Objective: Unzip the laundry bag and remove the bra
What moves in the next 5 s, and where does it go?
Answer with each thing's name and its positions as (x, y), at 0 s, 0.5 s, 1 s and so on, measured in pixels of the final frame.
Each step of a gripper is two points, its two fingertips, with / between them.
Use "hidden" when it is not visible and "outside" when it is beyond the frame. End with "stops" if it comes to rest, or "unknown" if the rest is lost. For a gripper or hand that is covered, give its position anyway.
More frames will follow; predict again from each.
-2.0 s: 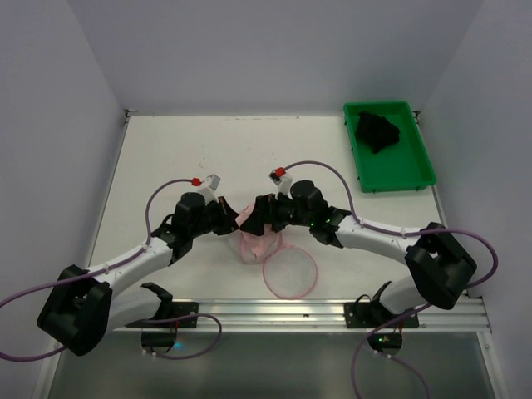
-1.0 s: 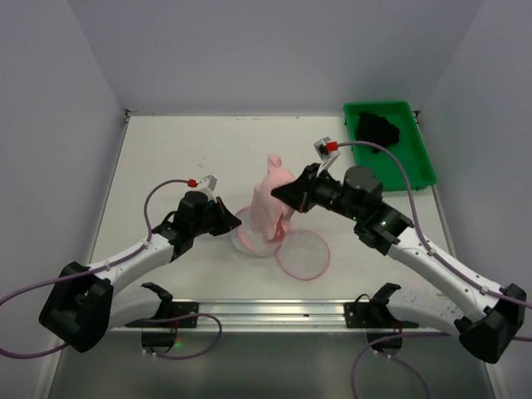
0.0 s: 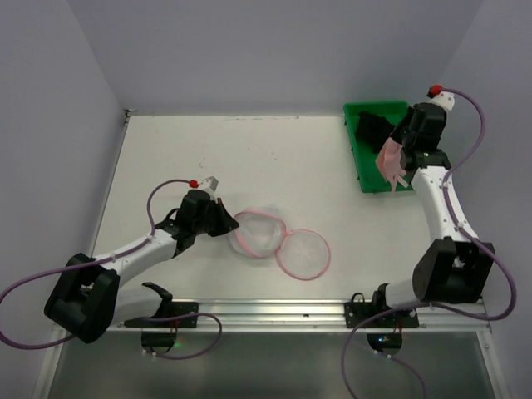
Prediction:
pink bra: (392, 162) (380, 160) (380, 165) (388, 168) stops
robot's left gripper: (238, 225)/(238, 225) (238, 224)/(238, 224) (238, 225)/(238, 225) (238, 222)/(238, 222) (240, 216)/(240, 216) (242, 214)/(242, 214) (244, 216)/(244, 216) (244, 218)/(244, 218) (244, 218)/(244, 218) (240, 215)/(240, 215) (239, 215)/(239, 215)
robot's right gripper: (401, 123)/(402, 124) (385, 128)/(385, 128) (387, 142)/(394, 152) (398, 132)/(416, 154) (315, 205)/(337, 213) (345, 183)/(368, 197) (380, 150)/(399, 169) (381, 139)/(398, 157) (357, 128)/(379, 144) (317, 227)/(339, 233) (309, 249)/(324, 253)

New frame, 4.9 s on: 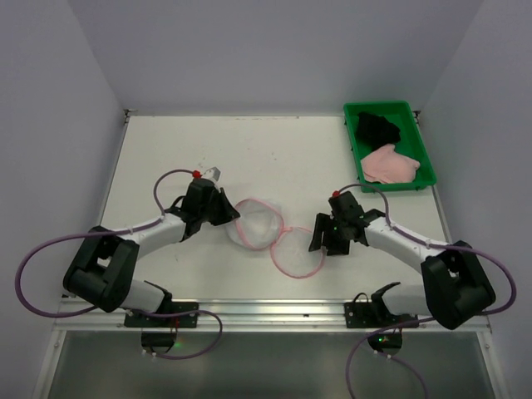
white mesh laundry bag with pink trim: (276, 237) (274, 236) (283, 229) (287, 226) (289, 225) (291, 228) (297, 231) (298, 238) (298, 239) (303, 235) (303, 235)
robot's left gripper: (239, 215)/(239, 215) (238, 218)/(238, 218) (269, 227)/(269, 227) (271, 228)/(271, 228) (251, 210)/(259, 208) (260, 231)/(261, 230) (273, 232)/(273, 232) (273, 234)/(274, 234) (254, 234)/(265, 228) (228, 219)/(249, 211) (167, 182)/(195, 173)
robot's right gripper: (311, 249)/(326, 252) (318, 251)/(318, 251) (324, 221)/(324, 221) (297, 216)/(297, 216) (298, 215)/(298, 215) (298, 215)/(298, 215) (285, 205)/(285, 205) (277, 224)/(277, 224) (271, 218)/(280, 223) (269, 187)/(293, 191) (368, 156)/(398, 168)

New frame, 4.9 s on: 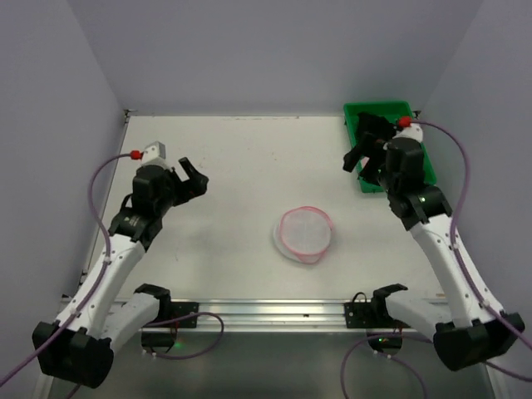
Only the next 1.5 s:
robot's left gripper: (181, 188)/(206, 179) (116, 179)/(151, 170) (96, 196)/(132, 184) (104, 197)/(139, 187)
robot's right gripper: (346, 157)/(374, 167) (423, 197)/(456, 205) (424, 219)/(459, 222) (414, 219)/(449, 219)

